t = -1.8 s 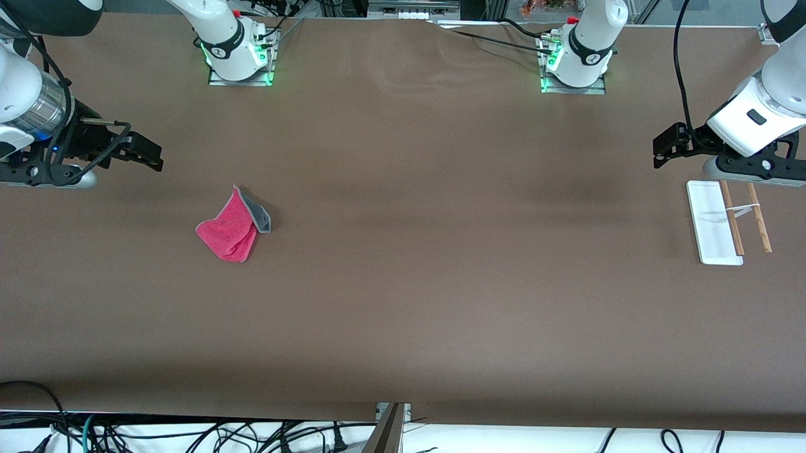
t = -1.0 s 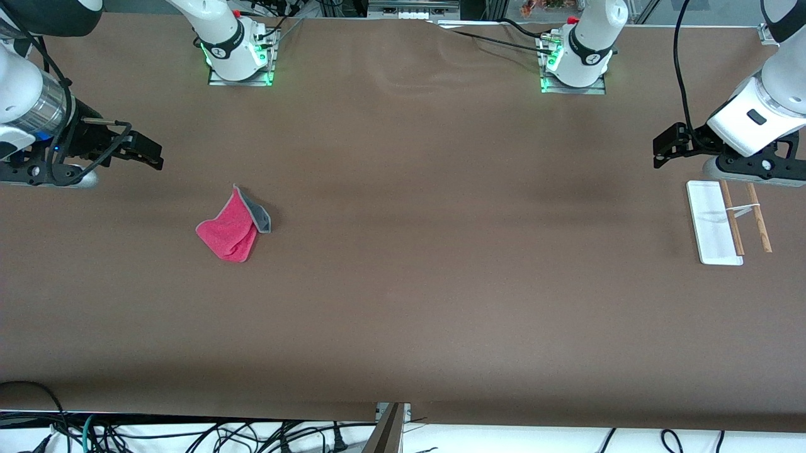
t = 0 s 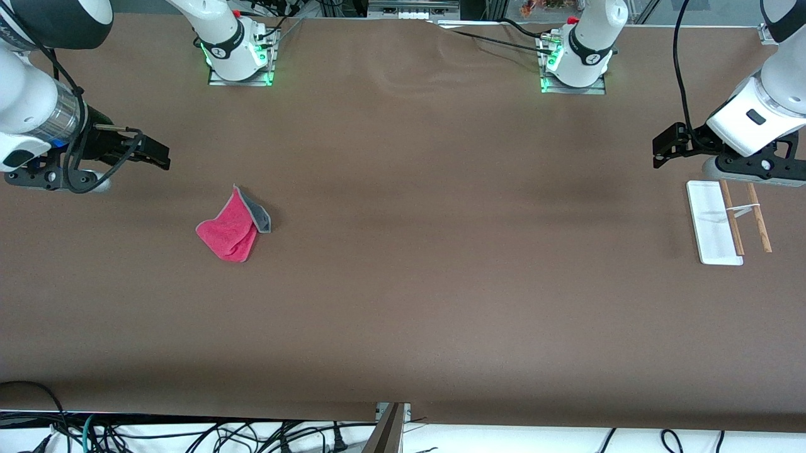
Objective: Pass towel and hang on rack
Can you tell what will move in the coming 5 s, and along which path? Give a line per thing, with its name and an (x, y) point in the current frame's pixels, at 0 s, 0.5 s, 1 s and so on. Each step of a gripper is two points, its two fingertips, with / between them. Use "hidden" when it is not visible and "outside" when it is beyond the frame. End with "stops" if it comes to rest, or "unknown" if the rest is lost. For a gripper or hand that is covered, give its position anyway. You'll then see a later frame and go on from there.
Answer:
pink and grey towel: (234, 226) (234, 226) (234, 226) (234, 226) (234, 226) (234, 226) (234, 226) (234, 226) (245, 220) (276, 207) (350, 187)
robot's right gripper: (120, 162)/(166, 165) (135, 169)/(179, 172) (181, 188)/(219, 190) (215, 187)/(248, 187) (224, 187)/(255, 187) (229, 189)/(254, 190) (234, 193)/(253, 193) (242, 193)/(243, 193) (237, 187)/(238, 187) (269, 175)/(270, 175) (341, 150)/(342, 150)

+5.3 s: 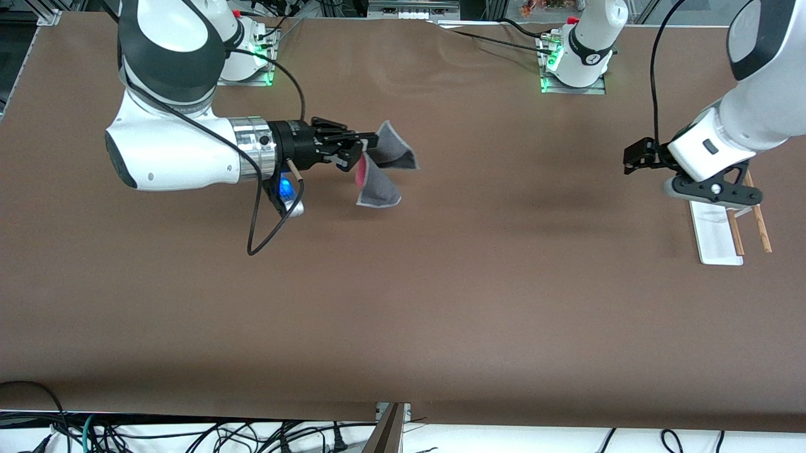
pink and grey towel: (382, 166) (444, 171) (467, 156) (465, 158) (462, 161) (463, 166) (464, 164) (470, 173) (483, 188) (513, 207) (612, 228)
robot's left gripper: (628, 169)/(674, 178) (578, 162)/(614, 184) (560, 169)/(571, 210) (543, 170)/(543, 216) (507, 161)/(506, 206) (497, 151)/(496, 187) (496, 154)/(494, 181) (495, 168)/(494, 169) (495, 168)/(495, 169) (532, 183)/(532, 183) (641, 200)/(642, 200)
robot's right gripper: (376, 140)/(377, 140) (444, 133)/(445, 134) (474, 127)/(474, 128) (473, 129)/(473, 130) (472, 131)/(472, 132) (471, 132)/(472, 132) (471, 132)/(472, 132) (471, 132)/(471, 133) (457, 140)/(462, 160) (365, 153)/(376, 191) (271, 164)/(291, 188)

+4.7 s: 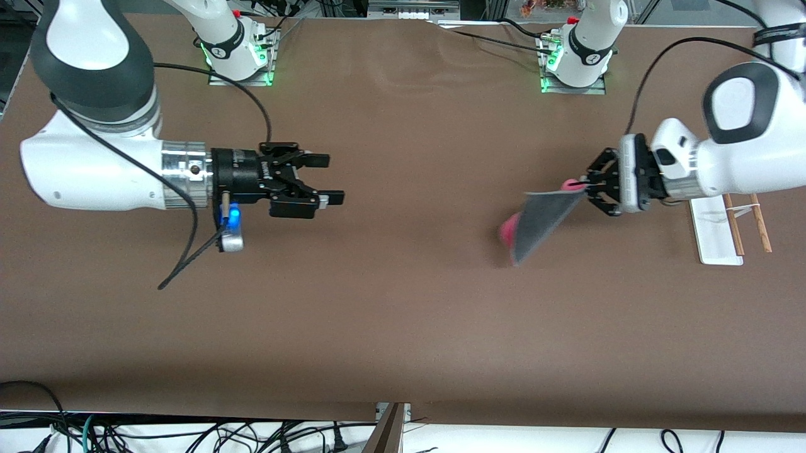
pink and grey towel: (539, 219) (660, 234) (734, 216) (740, 212) (742, 209) (730, 209) stops
robot's left gripper: (572, 188)/(572, 189) (690, 208)/(690, 209) (792, 191)/(792, 192) outside (803, 202)/(803, 202) (797, 196)/outside outside (775, 186)/outside (703, 182)/(751, 193) (640, 175)/(686, 176) (658, 176)/(705, 175)
robot's right gripper: (328, 163)/(342, 196) (232, 156)/(259, 174) (147, 149)/(188, 154) (123, 161)/(169, 163) (112, 166)/(160, 169) (108, 172)/(157, 175) stops

